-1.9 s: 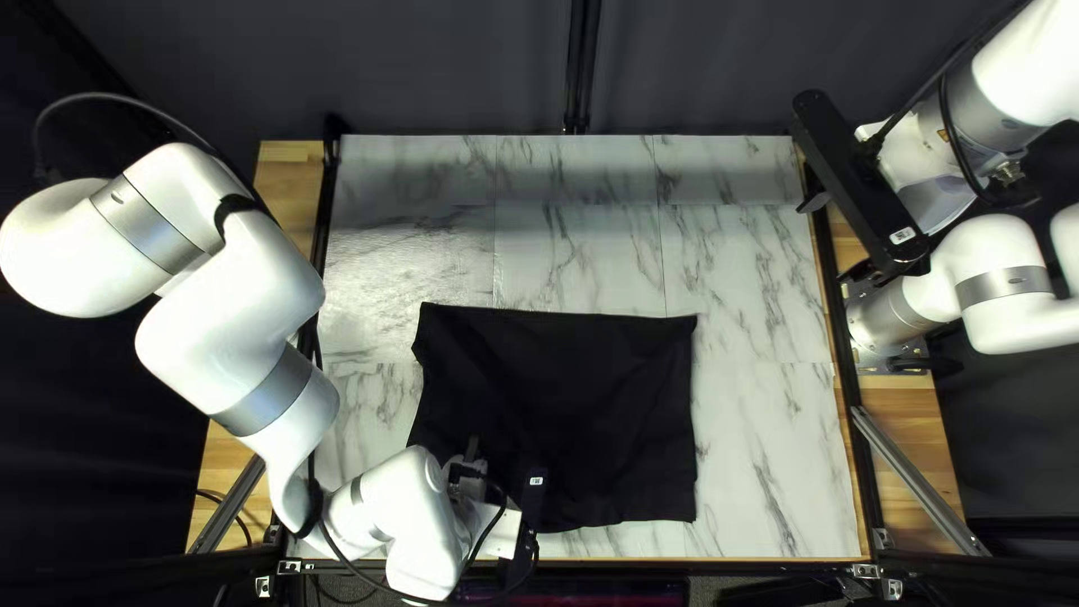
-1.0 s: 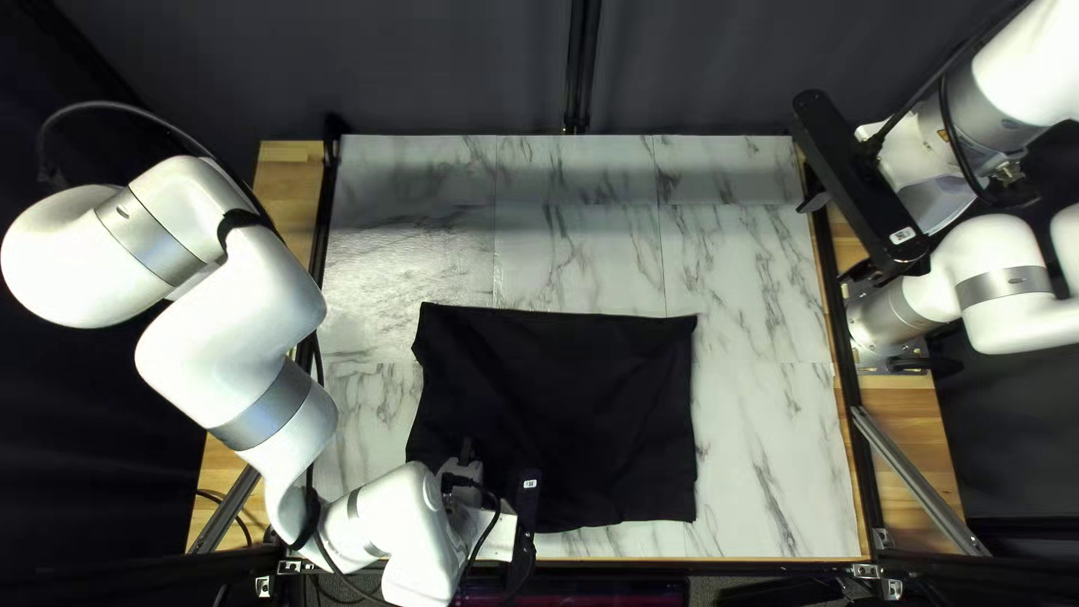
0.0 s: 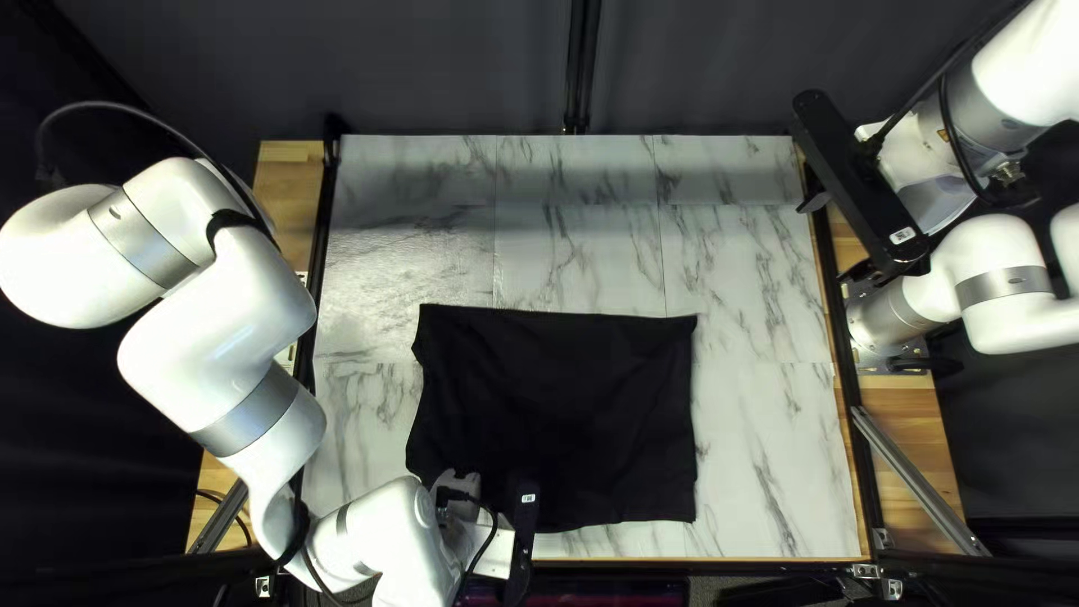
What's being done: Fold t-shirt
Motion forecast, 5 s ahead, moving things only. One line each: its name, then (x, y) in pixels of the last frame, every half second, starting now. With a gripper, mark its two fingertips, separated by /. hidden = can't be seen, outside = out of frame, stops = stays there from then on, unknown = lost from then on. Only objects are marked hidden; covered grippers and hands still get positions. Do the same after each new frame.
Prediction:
robot's left gripper: (467, 480)/(467, 480) (466, 486)/(466, 491) (467, 465)/(459, 520) (437, 425)/(430, 481) (430, 443)/(421, 501) (421, 465)/(421, 465) (410, 467)/(410, 467) (413, 445)/(405, 503) (407, 440)/(400, 499) (444, 430)/(434, 488) (448, 444)/(436, 502)

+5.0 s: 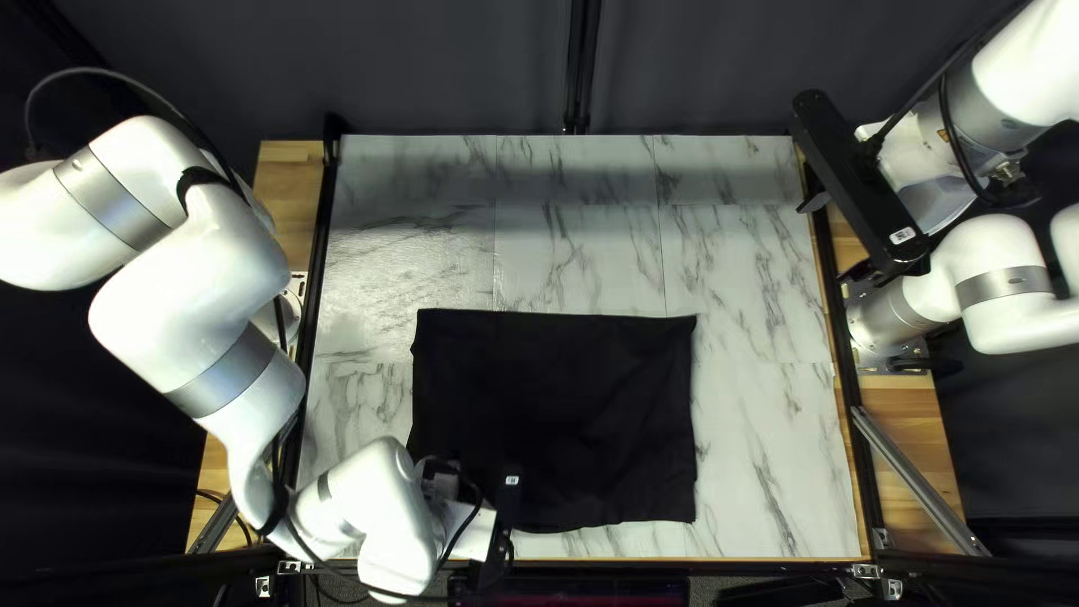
robot's left gripper: (448, 445)/(436, 502) (451, 460)/(441, 517) (464, 461)/(455, 517) (483, 467)/(473, 524) (490, 460)/(480, 517) (482, 459)/(472, 516) (494, 469)/(484, 525) (482, 456)/(473, 511) (483, 453)/(474, 508) (472, 459)/(465, 513) (428, 457)/(421, 511)

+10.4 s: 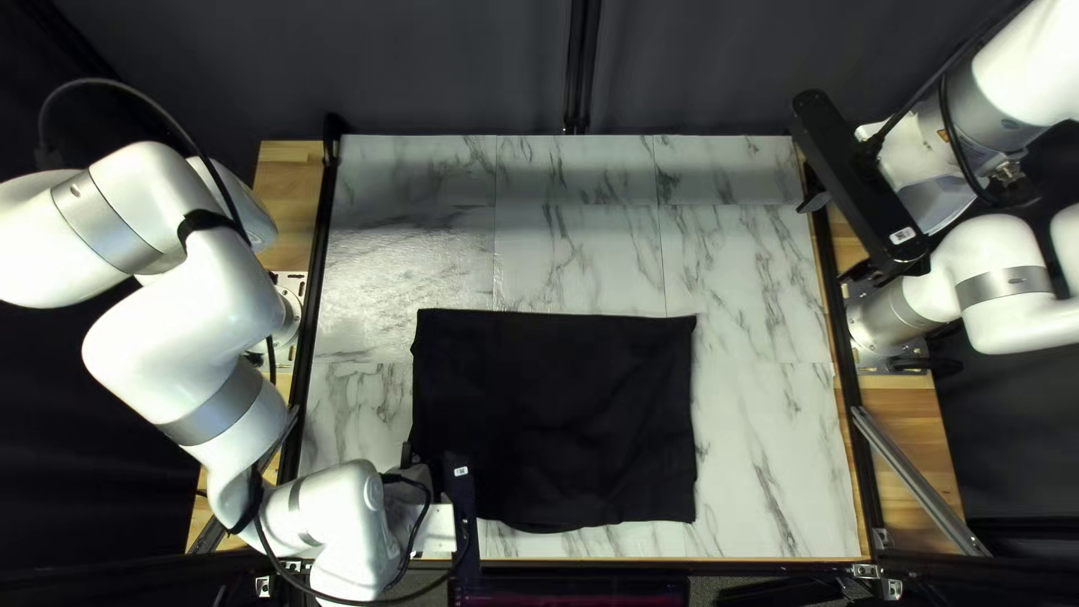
robot's left gripper: (424, 455)/(430, 510) (404, 450)/(411, 506) (413, 461)/(418, 518) (413, 406)/(416, 466) (358, 282)/(364, 352) (335, 224)/(340, 299) (337, 228)/(343, 298) (378, 267)/(389, 325) (384, 276)/(397, 332) (414, 305)/(432, 352) (412, 348)/(417, 403)

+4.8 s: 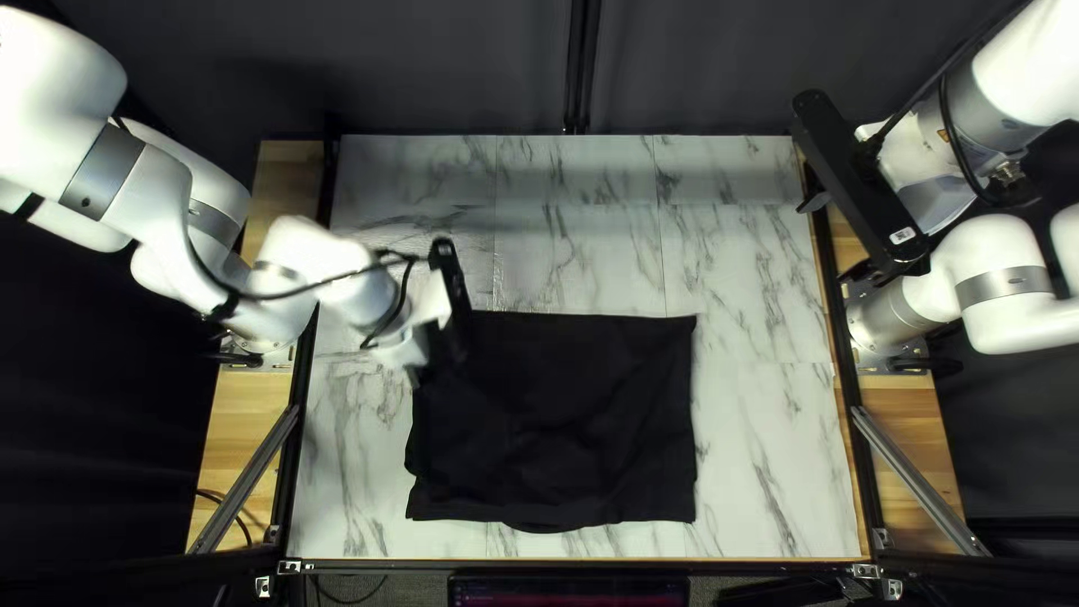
robot's left gripper: (413, 314)/(428, 364) (416, 388)/(402, 444) (417, 397)/(399, 453) (423, 427)/(395, 481) (435, 443)/(412, 497) (439, 442)/(414, 496) (427, 461)/(422, 472) (425, 467)/(425, 467) (438, 444)/(409, 496) (434, 435)/(406, 486) (431, 434)/(394, 479)

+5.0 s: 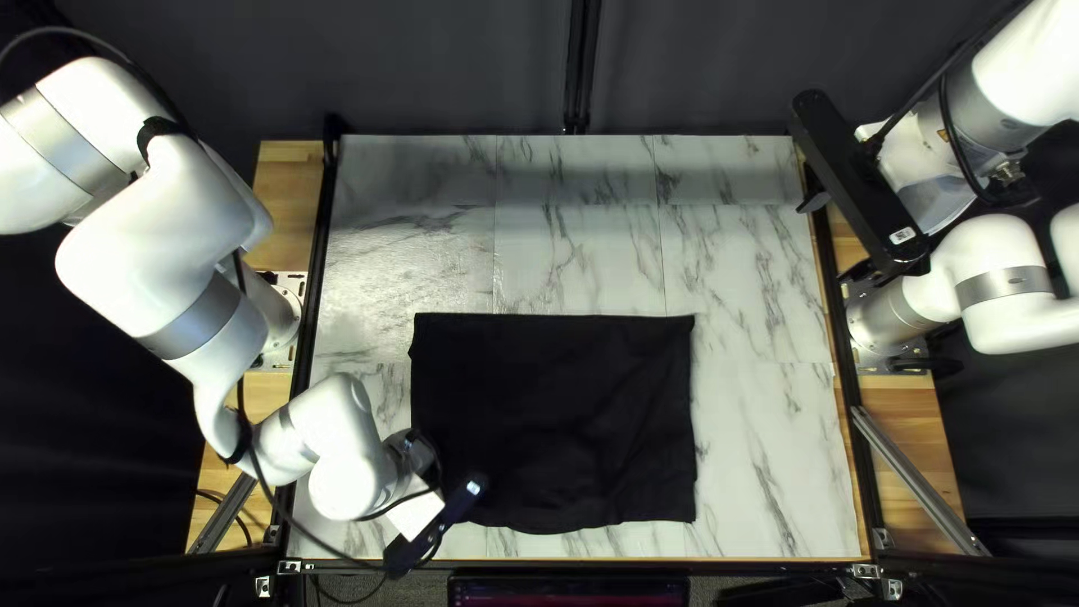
black t-shirt: (551, 420) (551, 420) (551, 420) (551, 420) (551, 420) (552, 420) (556, 420) (566, 420) (584, 423) (599, 424) (604, 423)
robot's left gripper: (431, 434)/(394, 479) (432, 442)/(391, 482) (439, 452)/(390, 481) (436, 450)/(385, 473) (443, 449)/(392, 469) (423, 460)/(423, 460) (429, 462)/(429, 462) (467, 454)/(467, 454) (521, 457)/(521, 457) (579, 445)/(579, 445) (544, 441)/(544, 441)

